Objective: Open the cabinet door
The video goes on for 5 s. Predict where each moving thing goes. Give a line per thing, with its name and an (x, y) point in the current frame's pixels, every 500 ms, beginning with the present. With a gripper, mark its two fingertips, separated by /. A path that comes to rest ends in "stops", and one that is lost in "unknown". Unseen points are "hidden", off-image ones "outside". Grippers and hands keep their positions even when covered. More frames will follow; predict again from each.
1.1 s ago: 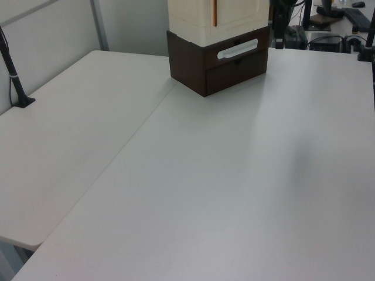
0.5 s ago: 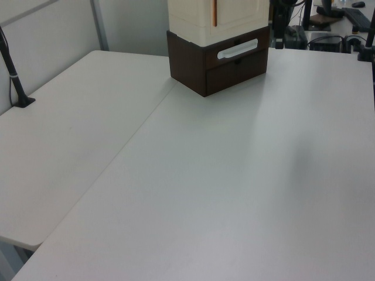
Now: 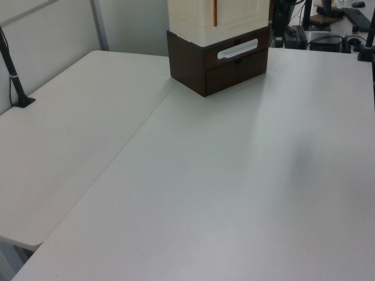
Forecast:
cream cabinet door with orange handle: (236, 10) (236, 10) (236, 10) (236, 10) (236, 10) (235, 10) (237, 10) (244, 12) (248, 13) (249, 13) (256, 14)
gripper: (283, 33)/(279, 48) (269, 21)/(260, 34) (242, 11)/(225, 19) (226, 9)/(208, 14) (219, 10)/(208, 13) (215, 12)/(212, 13) (218, 14)/(215, 15) (238, 27)/(228, 32) (255, 4)/(238, 10) outside outside/(218, 5)

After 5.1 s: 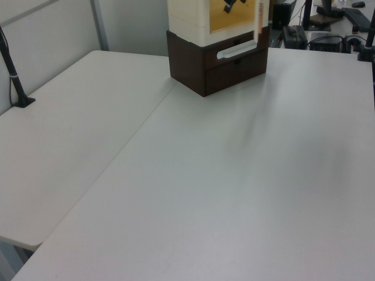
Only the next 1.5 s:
cream cabinet door with orange handle: (259, 14) (285, 12) (297, 10) (299, 9)
gripper: (241, 2)/(226, 11) (262, 6)/(251, 18) (271, 23)/(263, 34) (283, 29)/(275, 41)

